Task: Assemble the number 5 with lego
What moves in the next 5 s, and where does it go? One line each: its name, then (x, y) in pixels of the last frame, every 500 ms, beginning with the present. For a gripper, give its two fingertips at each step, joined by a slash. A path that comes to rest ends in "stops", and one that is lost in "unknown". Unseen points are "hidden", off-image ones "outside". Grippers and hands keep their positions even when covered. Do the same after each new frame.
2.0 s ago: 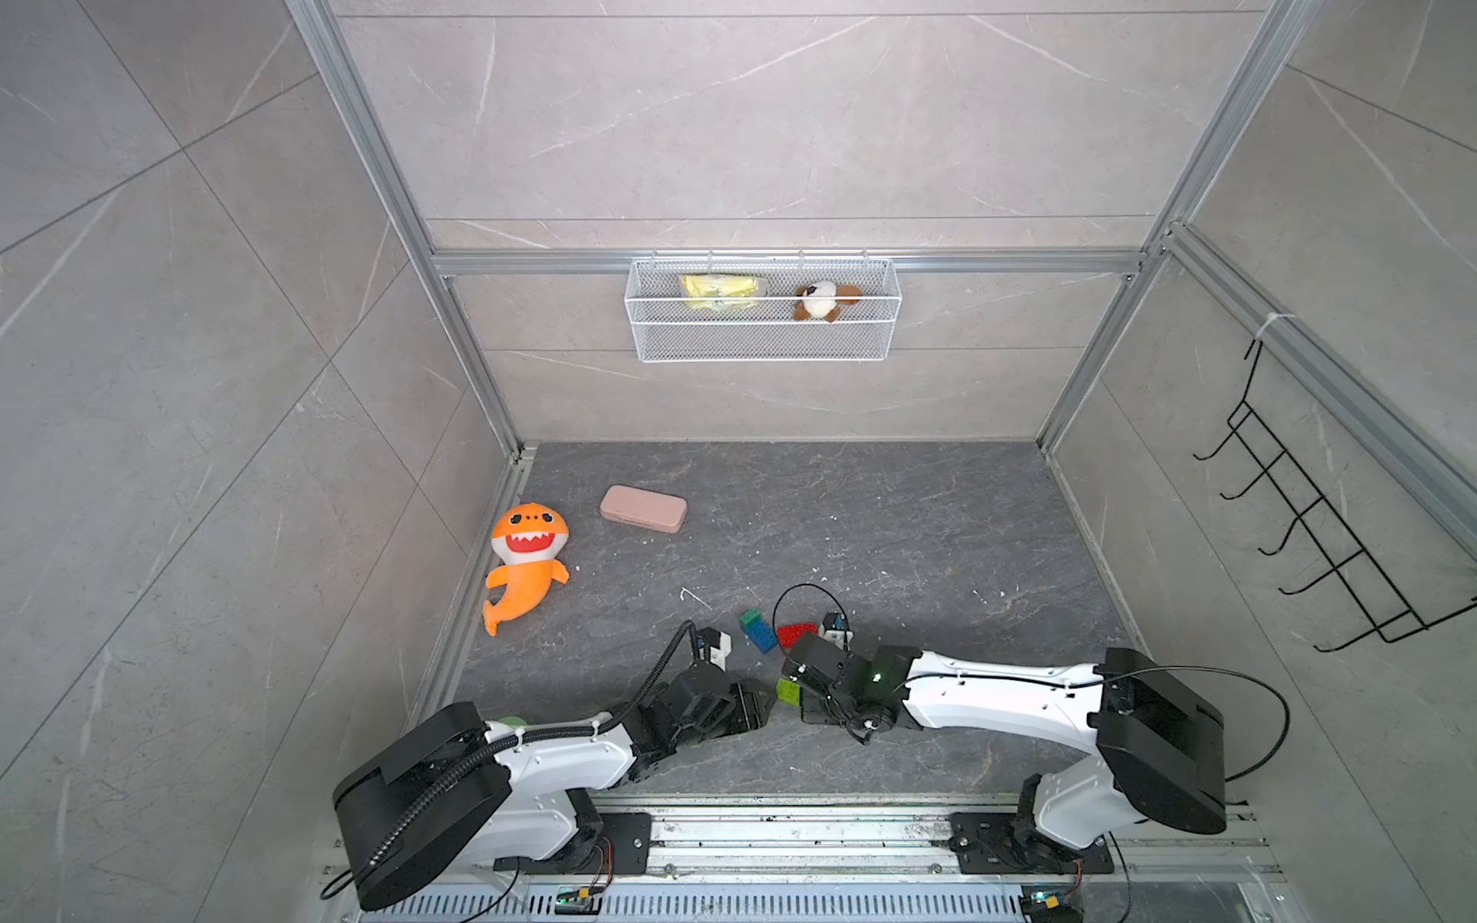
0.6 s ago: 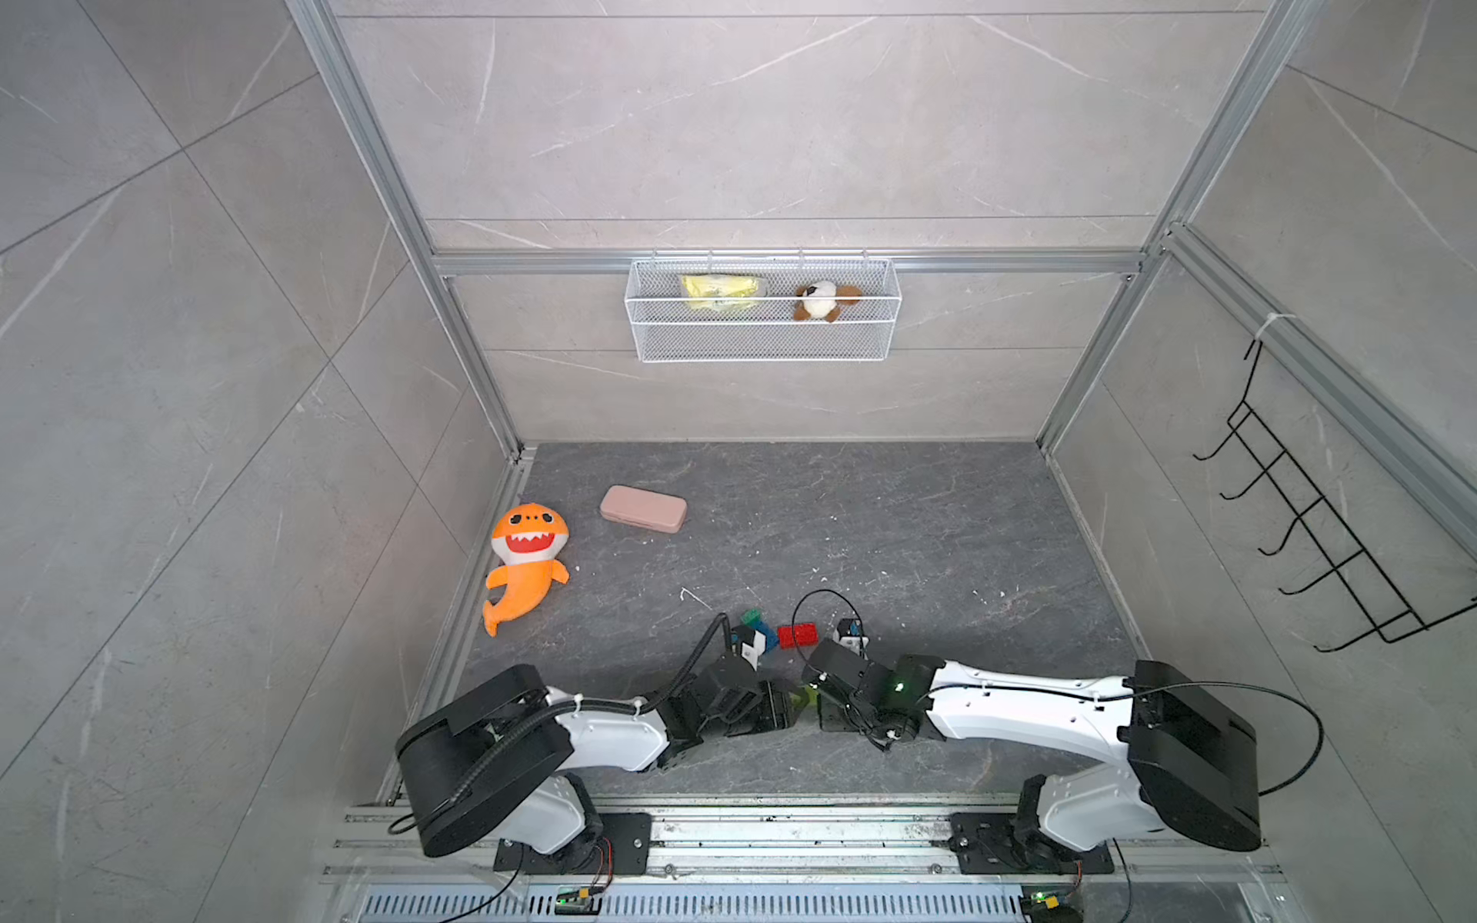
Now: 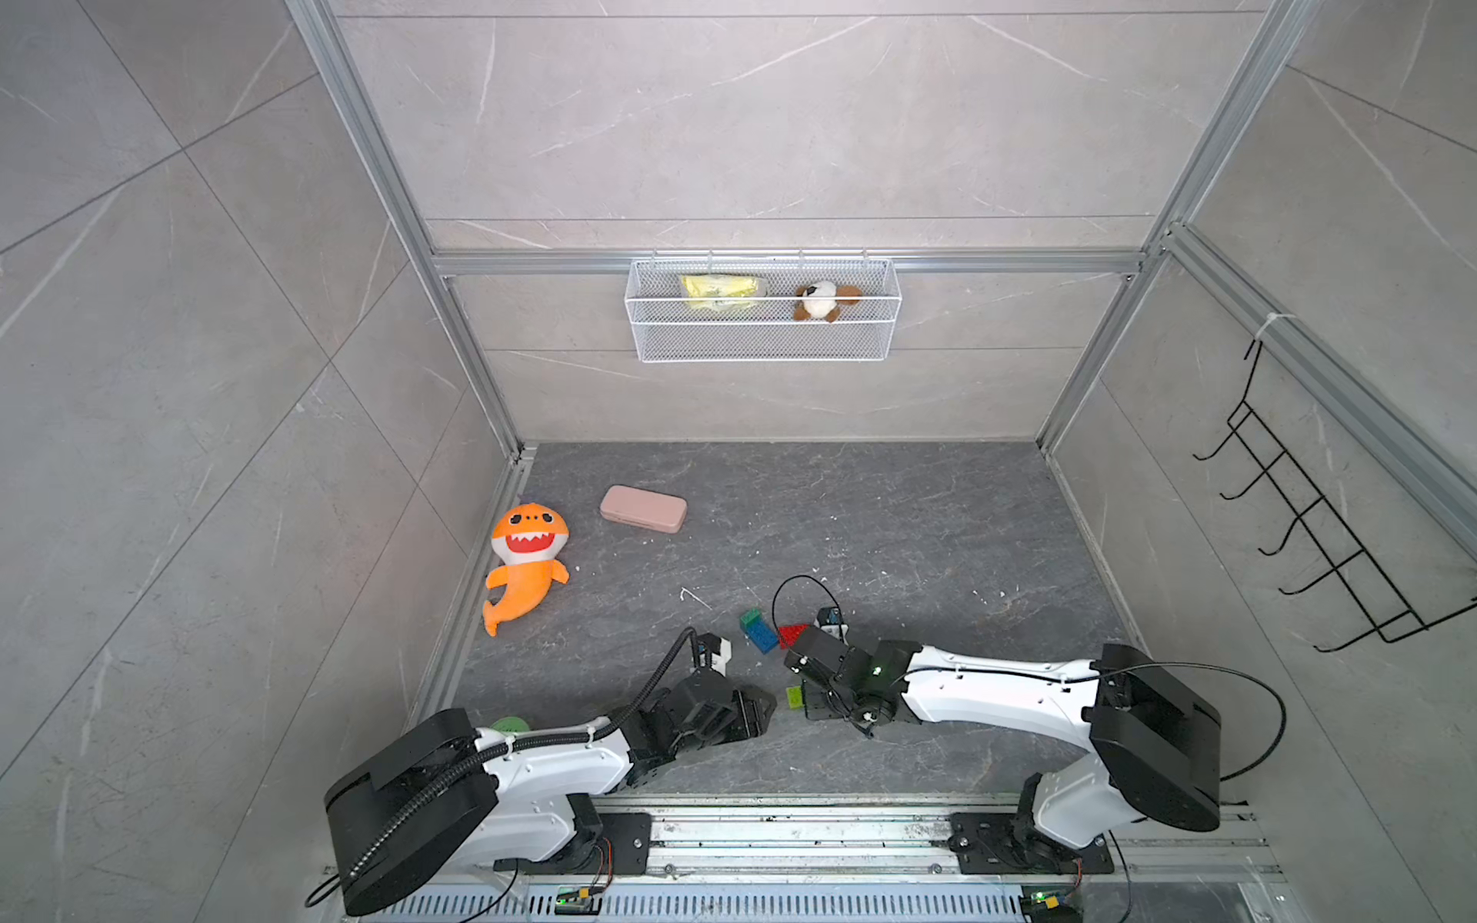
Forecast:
left gripper: (773, 704)/(764, 731) (773, 704)/(764, 731) (774, 703)/(764, 731) (775, 701)/(766, 729) (775, 701)/(766, 729) (775, 701)/(766, 729) (775, 701)/(766, 729) (775, 701)/(766, 729) (779, 703)/(769, 730) (801, 711)/(789, 737) (816, 710)/(804, 737)
right gripper: (805, 718)/(805, 683) (808, 718)/(808, 683) (810, 718)/(810, 683) (812, 717)/(812, 683) (812, 714)/(812, 680) (809, 707)/(809, 675) (807, 703)/(805, 671) (816, 700)/(813, 667) (824, 685)/(818, 651) (820, 642)/(810, 609) (809, 634)/(798, 607)

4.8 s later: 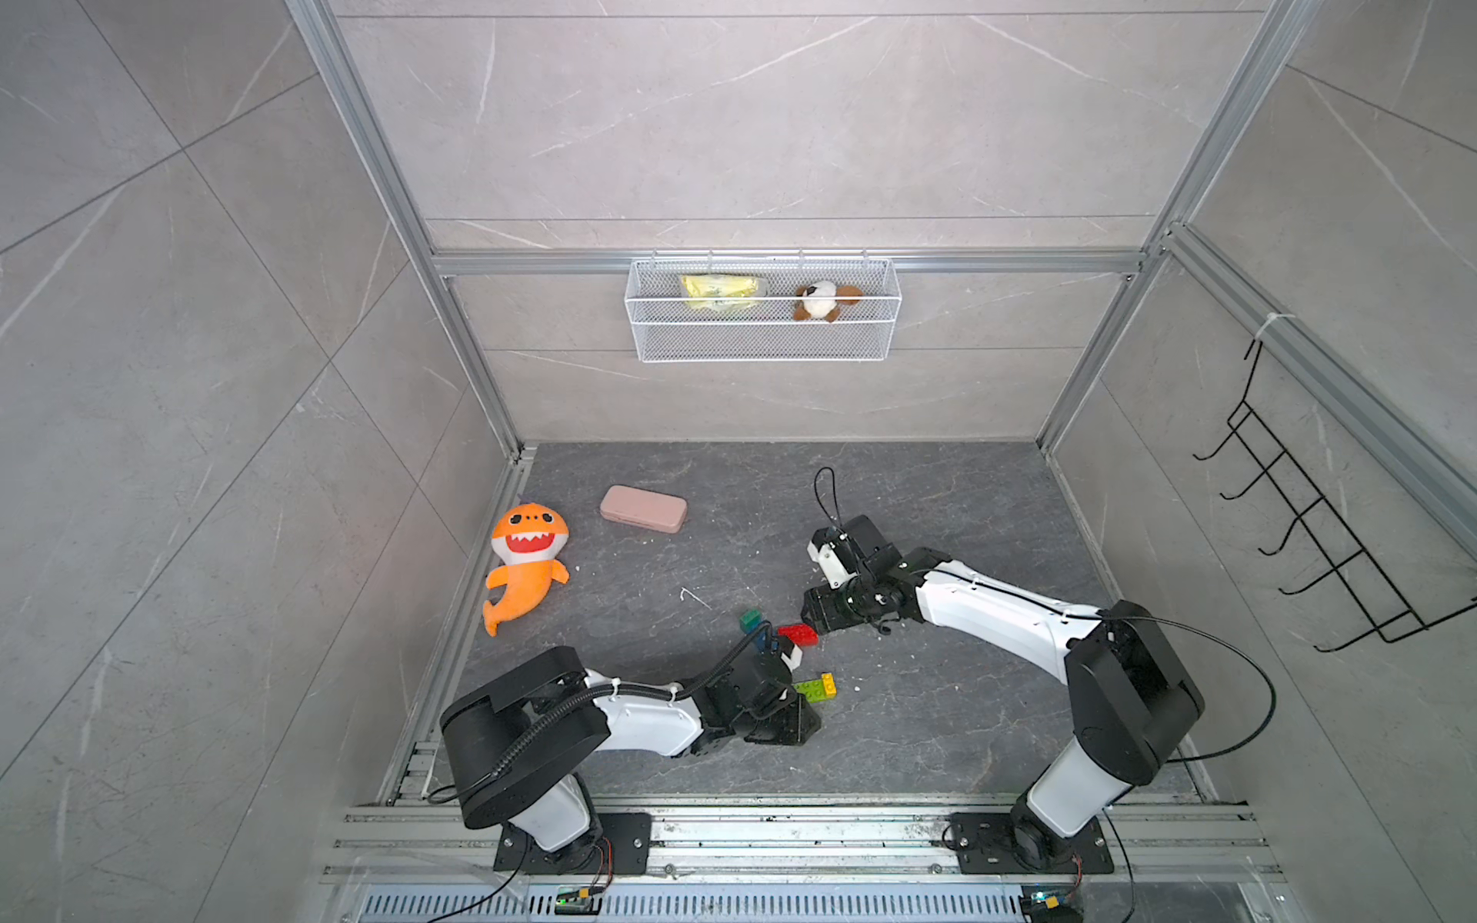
red lego brick: (796, 635) (796, 635) (796, 635) (798, 638) (799, 638) (801, 635) (817, 616) (854, 623) (858, 638) (860, 653) (856, 660)
left gripper: (819, 715)/(805, 741) (810, 701)/(801, 731) (766, 713)/(758, 743) (737, 723)/(730, 753) (732, 727)/(725, 757) (734, 727)/(727, 757) (778, 718)/(768, 748) (812, 704)/(805, 734) (812, 690)/(807, 720) stops
right gripper: (815, 632)/(803, 605) (801, 637)/(792, 611) (791, 633)/(780, 613) (797, 647)/(783, 625) (800, 673)/(786, 648) (805, 678)/(794, 648) (822, 669)/(810, 635) (859, 681)/(849, 641) (865, 692)/(856, 653) (869, 703)/(860, 664) (860, 709)/(852, 670)

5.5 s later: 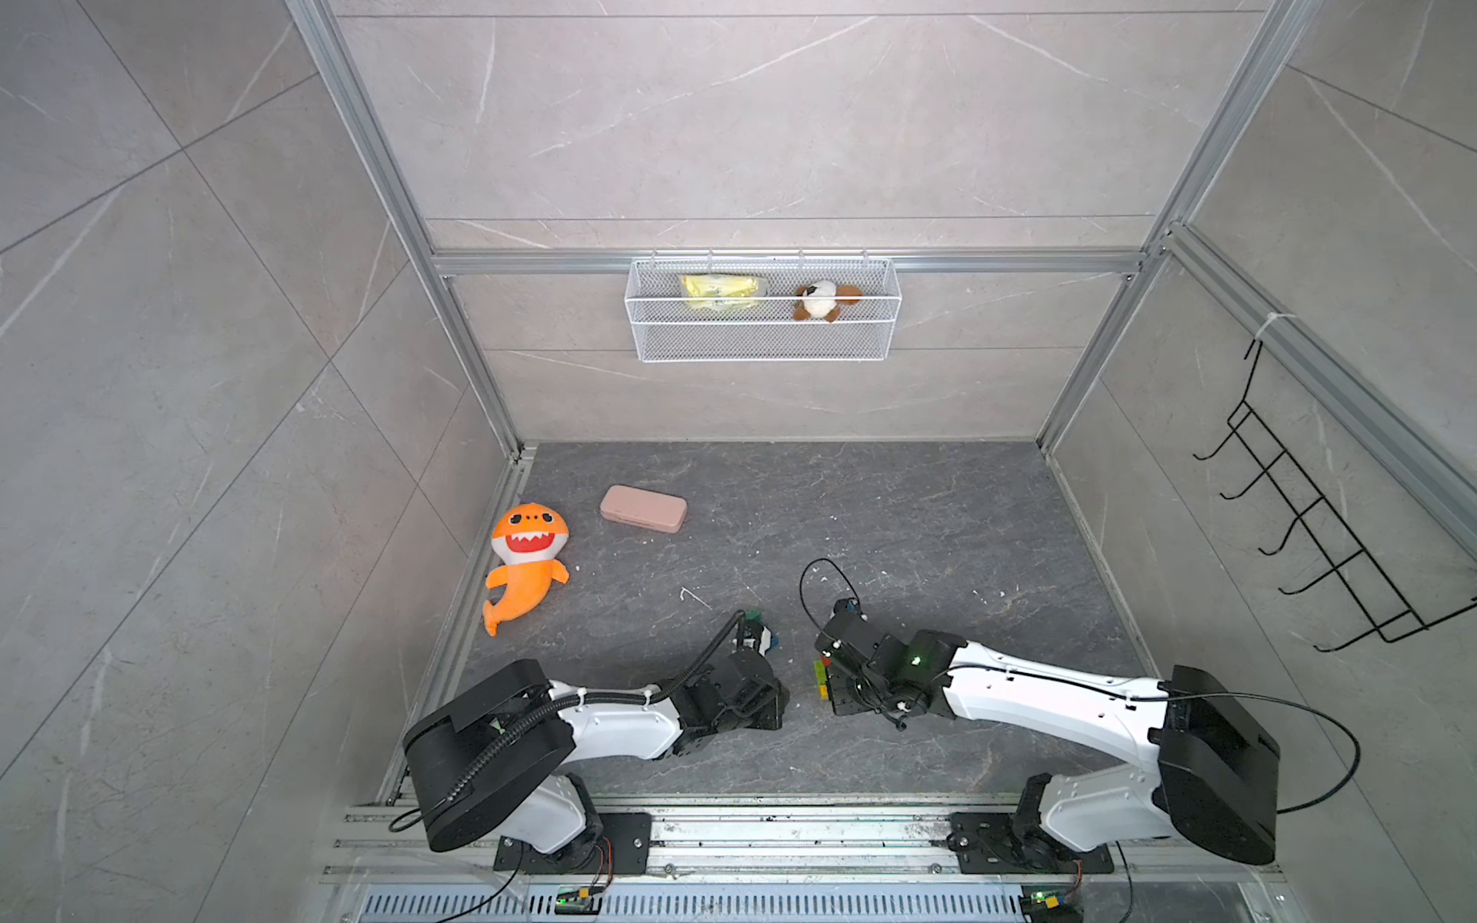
right gripper: (833, 713)/(828, 674) (819, 711)/(817, 676) (817, 713)/(815, 678) (814, 713)/(812, 679) (811, 713)/(810, 680) (808, 713)/(808, 681) (812, 713)/(812, 681) (817, 713)/(817, 681) (815, 702)/(815, 671) (813, 692)/(813, 661) (811, 685)/(811, 655)

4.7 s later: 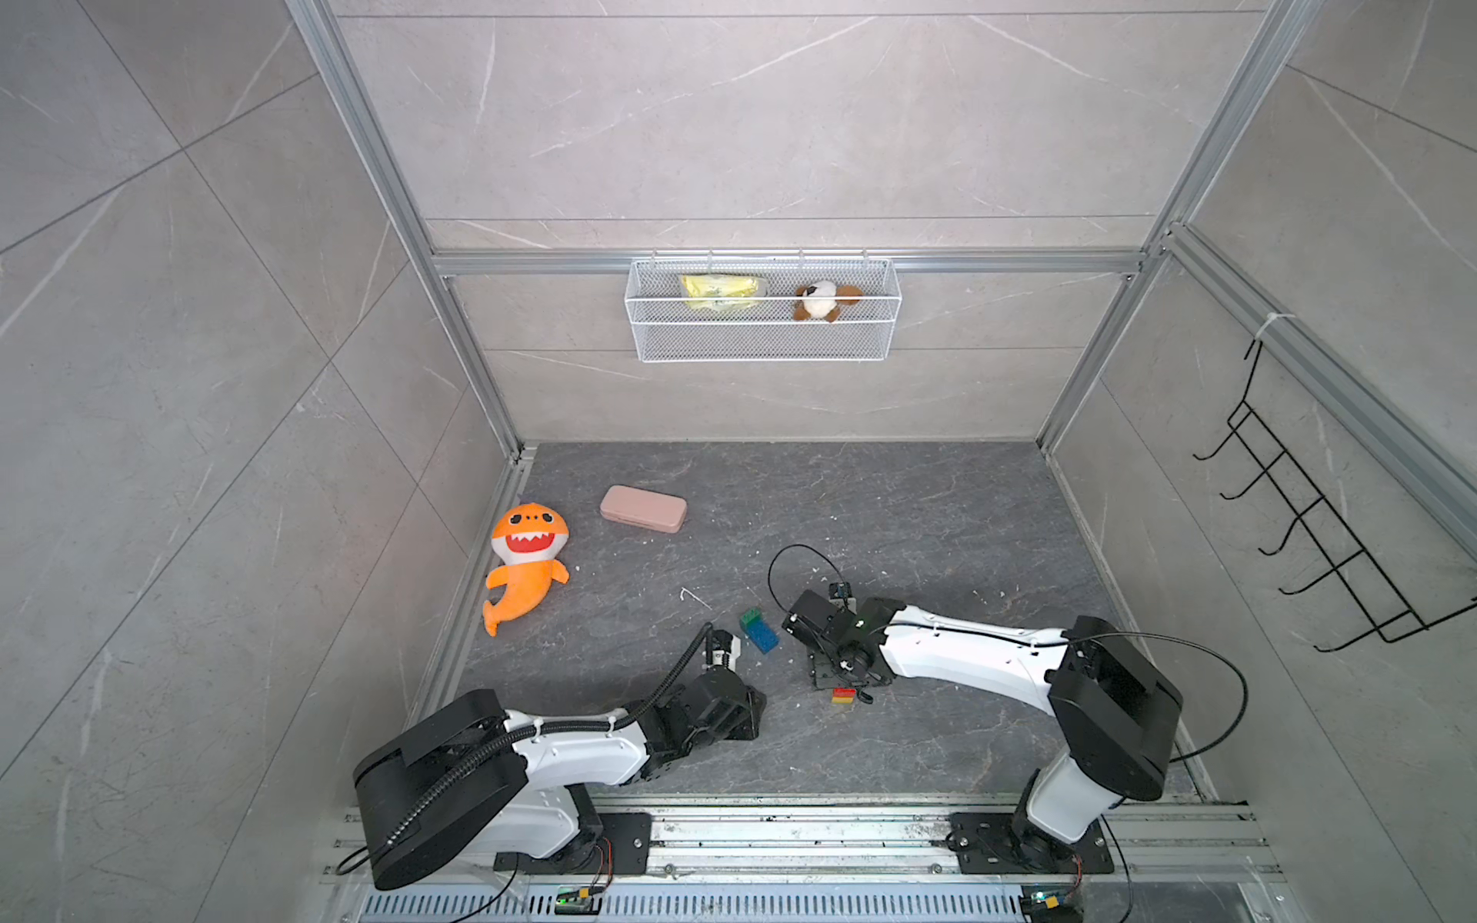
lime and yellow lego piece: (842, 685) (842, 685) (842, 685) (840, 683) (838, 681) (819, 664) (789, 643) (771, 630) (767, 625) stops
red lego brick: (842, 681) (842, 681) (842, 680) (840, 678) (838, 676) (822, 658) (794, 636) (776, 622) (771, 616) stops
left gripper: (764, 704)/(757, 736) (764, 704)/(756, 737) (762, 703)/(753, 738) (751, 701)/(744, 734) (741, 700)/(736, 730) (715, 676)/(717, 701) (705, 663)/(710, 688) stops
right gripper: (812, 688)/(812, 658) (810, 683)/(810, 653) (808, 678)/(808, 648) (809, 676)/(807, 645) (810, 674)/(806, 642) (799, 660)/(790, 626) (773, 641)/(760, 607) (754, 627)/(740, 596) (747, 620)/(733, 591) stops

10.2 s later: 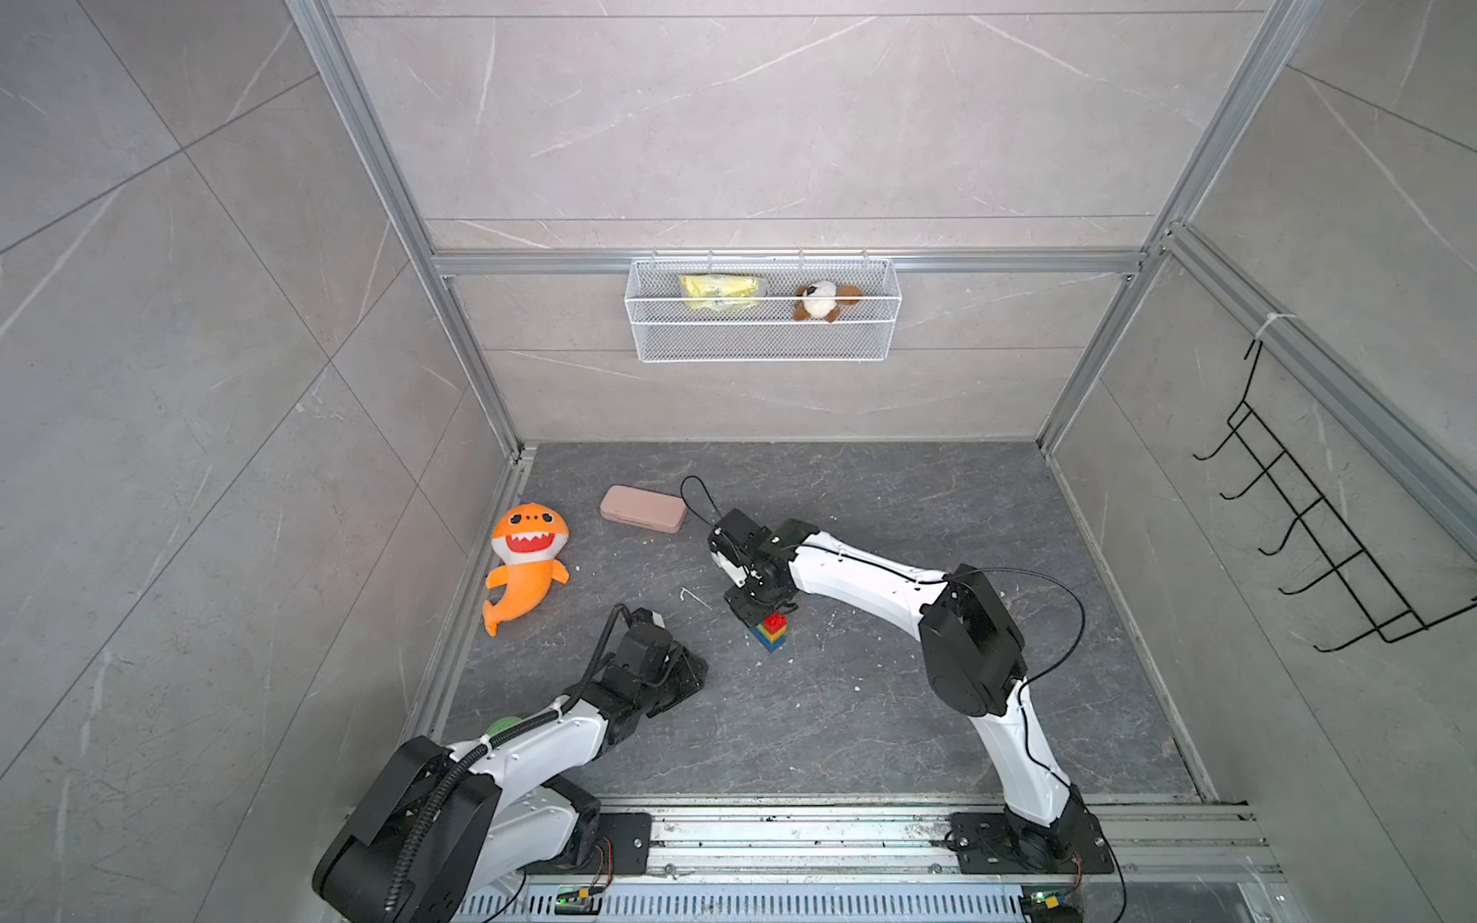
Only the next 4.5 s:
left gripper: (704, 660)/(702, 685) (704, 660)/(702, 685) (704, 660)/(702, 685) (711, 660)/(707, 685) (727, 660)/(722, 685) (738, 661)/(733, 686) (734, 662)/(730, 688) stops
right gripper: (748, 623)/(729, 595) (752, 623)/(734, 595) (752, 616)/(736, 589) (781, 615)/(765, 583) (810, 630)/(796, 596) (815, 645)/(803, 613) (803, 651)/(791, 622) (790, 664)/(777, 636) (778, 676)/(764, 651) (771, 685)/(755, 660)

